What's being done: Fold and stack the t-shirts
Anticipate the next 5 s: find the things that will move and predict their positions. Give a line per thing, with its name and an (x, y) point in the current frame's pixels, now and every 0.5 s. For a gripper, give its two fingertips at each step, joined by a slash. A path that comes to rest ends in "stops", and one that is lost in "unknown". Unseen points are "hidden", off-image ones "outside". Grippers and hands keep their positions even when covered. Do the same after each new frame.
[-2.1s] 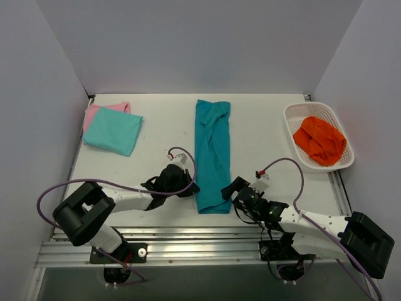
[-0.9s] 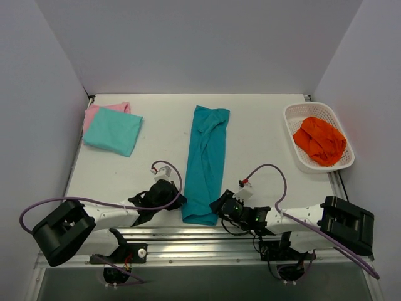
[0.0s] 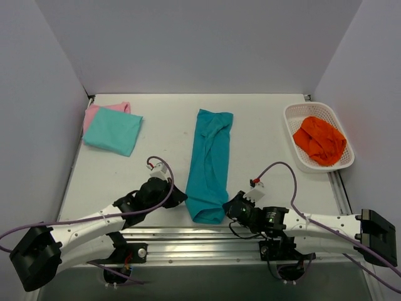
dark teal t-shirt: (209, 166) (210, 156) (210, 146) (211, 145) (211, 145) (211, 145) (211, 145) (210, 144) (208, 143) stops
robot's left gripper: (186, 196)/(186, 196) (189, 179)/(189, 179) (188, 153)/(188, 153) (189, 130)/(201, 121) (176, 145)/(189, 137) (182, 157)/(194, 149) (184, 150)/(196, 141) (183, 148)/(195, 139) (179, 148)/(191, 139) (178, 150)/(189, 140) (178, 145)/(189, 136)
robot's right gripper: (224, 206)/(225, 206) (224, 184)/(225, 185) (226, 156)/(227, 157) (217, 118)/(235, 129) (224, 142)/(243, 152) (222, 157)/(233, 163) (223, 150)/(232, 156) (220, 154)/(227, 158) (218, 155)/(222, 157) (215, 142)/(219, 144) (222, 136)/(227, 138)

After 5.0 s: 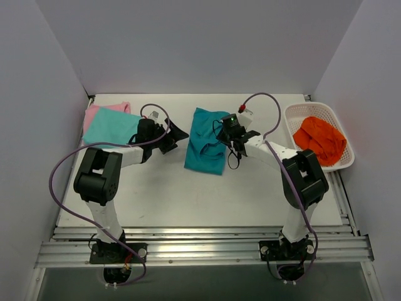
dark teal t-shirt: (207, 142) (207, 142) (207, 142) (206, 142) (206, 140) (210, 134) (210, 134) (210, 134) (210, 134) (212, 135) (212, 143)
robot's left gripper: (177, 145)/(188, 135) (177, 143)/(188, 134) (178, 144)/(188, 134) (177, 145)/(186, 135) (177, 148)/(187, 137) (176, 147)/(185, 137) (177, 149)/(186, 139) (189, 156)/(198, 148) (190, 157)/(199, 149) (191, 155)/(199, 147) (197, 152)/(197, 152)
robot's right gripper: (220, 136)/(226, 140) (215, 147)/(221, 150) (216, 151)/(220, 153) (218, 156)/(219, 157) (217, 124)/(218, 124) (209, 118)/(224, 130) (227, 113)/(244, 126) (218, 162)/(236, 172) (209, 154)/(222, 161) (215, 159)/(216, 160) (210, 160)/(212, 160)

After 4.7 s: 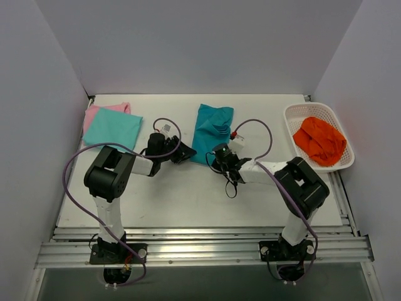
dark teal t-shirt: (212, 135) (211, 149) (207, 158) (208, 156) (211, 139) (211, 136) (211, 135) (211, 135) (213, 137) (211, 136) (191, 122)
robot's left gripper: (193, 154)/(196, 151) (198, 153)/(198, 153) (194, 151)/(194, 151) (195, 143)/(195, 143) (196, 104)/(202, 95) (174, 98)/(178, 87) (183, 143)/(191, 132) (191, 142)/(198, 132) (200, 142)/(200, 142) (198, 141)/(198, 141) (178, 118)/(178, 118)
robot's right gripper: (215, 161)/(216, 162) (209, 166)/(210, 166) (214, 168)/(216, 169) (217, 156)/(219, 156) (212, 105)/(229, 115) (221, 95)/(241, 106) (239, 127)/(259, 139) (246, 120)/(267, 133) (247, 124)/(267, 137) (247, 127)/(267, 140) (246, 124)/(265, 137)

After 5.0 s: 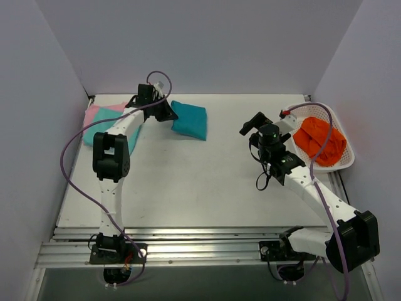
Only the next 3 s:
dark teal t-shirt: (189, 120) (164, 117) (134, 117) (117, 125) stops
robot's left gripper: (177, 117)/(177, 117) (156, 114)/(156, 114) (130, 108)/(130, 108) (95, 126)/(111, 118) (85, 119)/(103, 109) (146, 135)/(165, 131) (151, 132)/(171, 131)
robot's right gripper: (246, 124)/(264, 136) (240, 123)/(258, 135) (228, 131)/(246, 141) (216, 134)/(236, 142) (215, 133)/(236, 140) (215, 141)/(238, 145) (219, 149)/(244, 153)

